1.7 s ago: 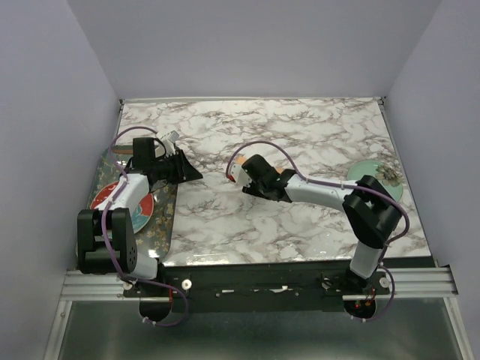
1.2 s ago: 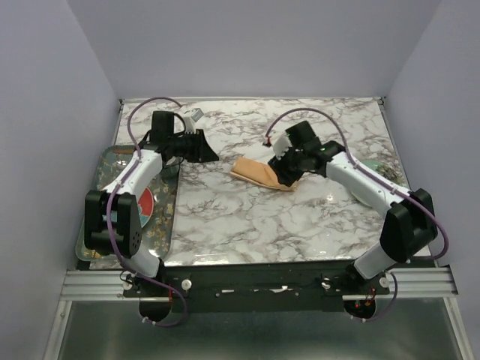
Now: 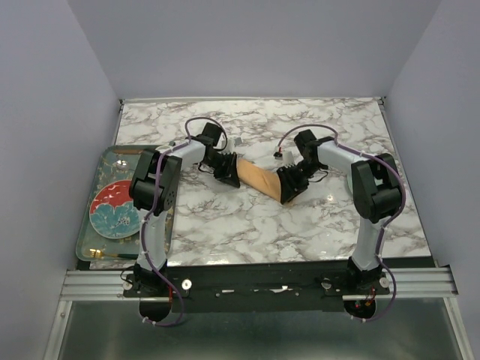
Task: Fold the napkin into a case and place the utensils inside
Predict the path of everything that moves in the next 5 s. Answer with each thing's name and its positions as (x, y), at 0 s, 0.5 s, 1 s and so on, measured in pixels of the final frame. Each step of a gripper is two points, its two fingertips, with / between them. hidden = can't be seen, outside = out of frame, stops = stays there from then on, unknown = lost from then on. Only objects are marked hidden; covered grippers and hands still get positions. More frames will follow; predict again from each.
robot's left gripper: (239, 185)/(239, 185) (230, 171)/(234, 173) (227, 181)/(231, 182) (239, 172)/(242, 174) (242, 170)/(246, 172) (225, 142)/(234, 147) (156, 151)/(166, 151) (127, 154)/(131, 151) (126, 157)/(131, 153) (129, 167)/(134, 164) (132, 169)/(133, 168)
robot's right gripper: (281, 203)/(286, 200) (282, 170)/(294, 164) (283, 186)/(295, 181) (277, 206)/(287, 203) (263, 213)/(273, 210) (283, 168)/(294, 158) (295, 152)/(312, 139) (299, 156)/(318, 144) (300, 160)/(319, 148) stops

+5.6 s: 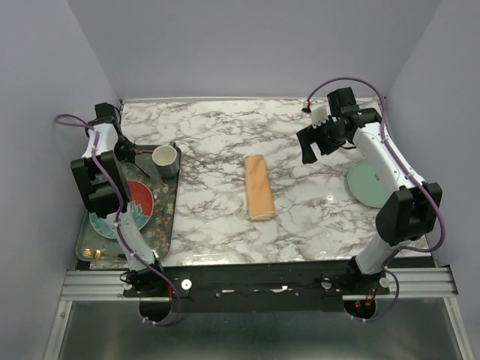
silver spoon: (135, 164) (170, 115) (241, 156) (248, 162) (252, 170) (253, 178) (253, 184) (253, 187) stops
robot's left gripper: (132, 161)/(132, 161) (162, 100)/(162, 100) (240, 145)/(240, 145) (250, 156)/(250, 156) (253, 165)/(253, 165) (252, 174)/(252, 174) (251, 182)/(251, 182) (241, 175)/(253, 174) (149, 133)/(169, 145) (109, 204)/(120, 213) (103, 173)/(116, 178)
robot's right gripper: (304, 162)/(323, 150) (312, 158)/(331, 149) (319, 170)/(339, 163) (319, 177)/(339, 169) (320, 178)/(340, 171) (321, 182)/(341, 174) (322, 183)/(342, 175) (322, 183)/(342, 175) (319, 173)/(337, 164) (313, 166)/(330, 157) (313, 167)/(329, 158)

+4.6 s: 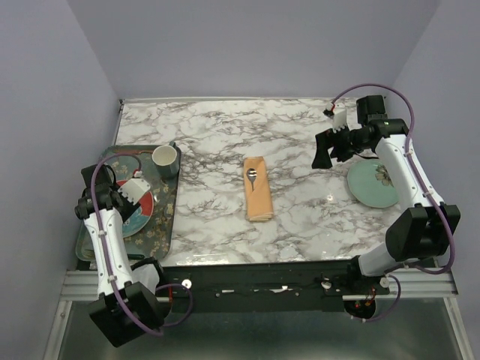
robot's left gripper: (106, 213)/(116, 221) (104, 169)/(117, 173) (107, 221)/(119, 231) (106, 244)/(111, 254) (111, 250)/(114, 258) (118, 250)/(119, 257) (120, 249)/(121, 255) (126, 241)/(126, 241) (124, 218)/(124, 219) (160, 174)/(160, 174) (246, 167)/(246, 167)
robot's right gripper: (313, 166)/(330, 157) (313, 167)/(330, 159) (314, 176)/(330, 167) (312, 170)/(328, 161) (312, 171)/(328, 162) (313, 172)/(328, 163) (314, 169)/(330, 160) (314, 170)/(330, 161) (314, 169)/(330, 160) (313, 164)/(330, 156) (301, 160)/(309, 157)

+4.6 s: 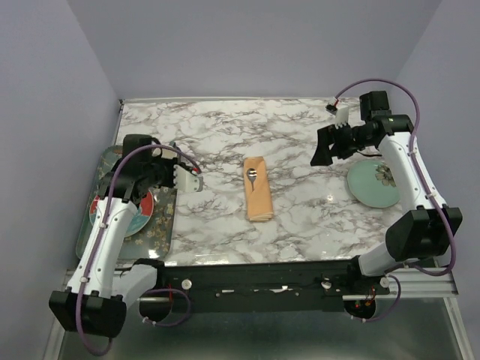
gold fork with dark handle: hidden hidden (271, 162) (278, 146) (284, 130) (282, 124) (280, 125) (279, 126) (271, 136) (261, 152) (258, 156)
robot's left gripper: (174, 164)/(174, 164) (254, 172)/(253, 172) (274, 167)/(274, 168) (277, 163)/(275, 165) (240, 86)/(249, 96) (268, 124)/(273, 123) (275, 118)/(280, 117) (279, 118)/(279, 118) (271, 124)/(271, 124) (261, 147)/(261, 147) (258, 151)/(258, 151)
robot's right gripper: (311, 163)/(328, 156) (298, 161)/(304, 160) (279, 174)/(281, 176) (274, 178)/(274, 178) (281, 148)/(281, 148) (278, 145)/(278, 145) (276, 147)/(276, 147) (274, 148)/(274, 148) (286, 142)/(294, 140) (307, 154)/(320, 151) (308, 156)/(321, 153)

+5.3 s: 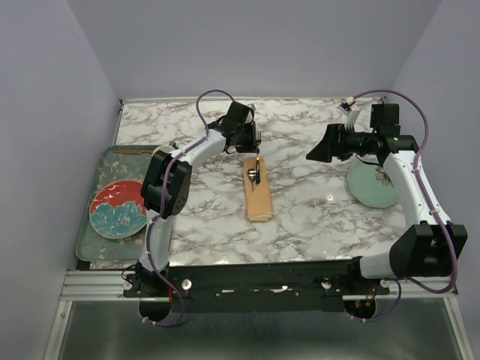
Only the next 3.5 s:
gold fork with dark handle: (258, 157) (259, 169) (258, 179) (258, 184) (258, 188) stops
robot's left gripper: (258, 151)/(258, 151) (260, 162)/(260, 162) (259, 172)/(259, 172) (259, 175)/(259, 175) (260, 182)/(260, 182) (257, 184)/(262, 182) (235, 137)/(257, 141) (178, 133)/(202, 138)
robot's right gripper: (308, 156)/(321, 153) (308, 158)/(322, 155) (308, 159)/(321, 157) (308, 162)/(321, 159) (308, 164)/(321, 161) (309, 164)/(321, 161) (310, 154)/(324, 148) (319, 162)/(336, 160)

